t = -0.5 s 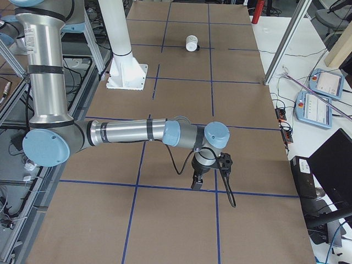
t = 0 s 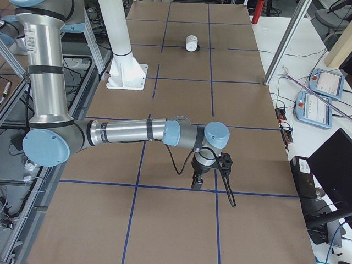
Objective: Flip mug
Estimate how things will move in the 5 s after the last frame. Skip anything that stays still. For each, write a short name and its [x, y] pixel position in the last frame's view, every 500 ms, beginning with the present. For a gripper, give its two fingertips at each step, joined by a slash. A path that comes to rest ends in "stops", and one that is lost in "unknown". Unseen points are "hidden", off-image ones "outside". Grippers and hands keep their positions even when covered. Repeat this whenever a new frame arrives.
white mug: [192, 43] [192, 43] [192, 43] [192, 43] [192, 43] [192, 44] [192, 44] [193, 45] [198, 46] [199, 50] [197, 58]
left gripper: outside outside outside [199, 24]/[199, 21] [196, 36]/[195, 33] [194, 38]/[194, 36] [193, 39]/[193, 37] [194, 40]/[194, 39] [199, 42]/[198, 42] [201, 48]/[200, 48] [199, 57]/[198, 58]

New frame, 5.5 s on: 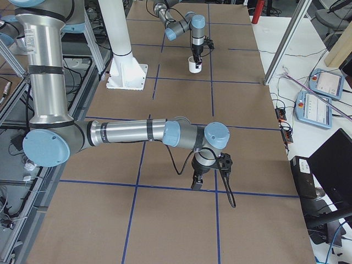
white mug: [195, 64] [193, 68] [191, 71] stops
left gripper: [198, 66]/[197, 68] [197, 63]/[197, 65] [197, 60]/[196, 62] [197, 50]/[197, 52] [201, 22]/[201, 24] [203, 3]/[203, 5] outside outside outside outside outside

